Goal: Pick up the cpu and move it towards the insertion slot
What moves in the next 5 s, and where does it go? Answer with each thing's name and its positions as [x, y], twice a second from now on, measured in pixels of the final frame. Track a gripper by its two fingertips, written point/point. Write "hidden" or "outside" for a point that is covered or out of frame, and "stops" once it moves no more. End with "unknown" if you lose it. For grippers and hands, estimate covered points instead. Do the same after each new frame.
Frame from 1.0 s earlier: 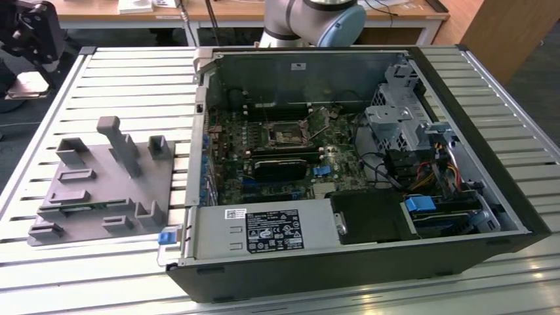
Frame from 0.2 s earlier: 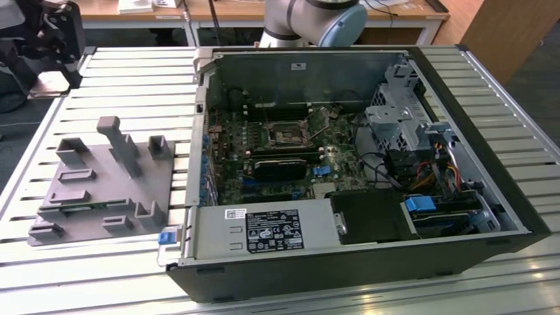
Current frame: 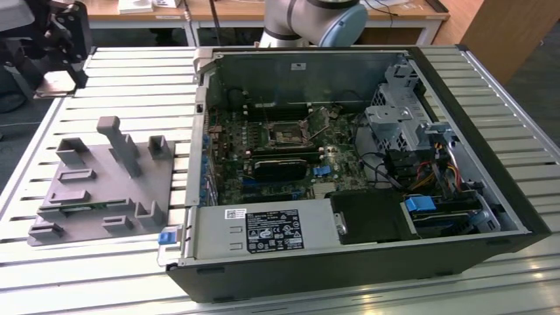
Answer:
square silver CPU: [56, 84] [71, 83] [87, 83] [102, 83] [118, 82] [133, 82] [148, 81] [163, 80] [177, 78] [191, 77] [204, 75]
gripper: [79, 82]/[42, 84] [94, 82]/[57, 84] [108, 82]/[72, 83] [124, 81]/[87, 83] [138, 81]/[102, 82] [154, 80]/[118, 82] [168, 80]/[133, 81] [182, 79]/[148, 81] [196, 79]/[162, 80] [210, 77]/[176, 79] [222, 75]/[189, 76]

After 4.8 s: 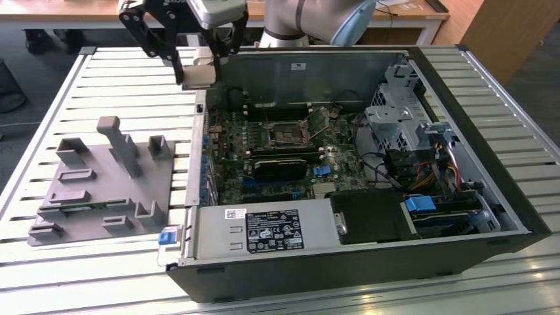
square silver CPU: [200, 76] [210, 73] [221, 71] [231, 68] [240, 65] [246, 60] [251, 56] [258, 53] [264, 50] [272, 48] [280, 47]
gripper: [217, 76]/[184, 77] [228, 73]/[196, 74] [239, 71]/[207, 72] [248, 68]/[217, 69] [256, 65]/[225, 66] [261, 60]/[231, 61] [266, 55]/[237, 56] [271, 52]/[243, 53] [278, 50]/[250, 50] [286, 48]/[258, 49] [294, 47]/[266, 47]

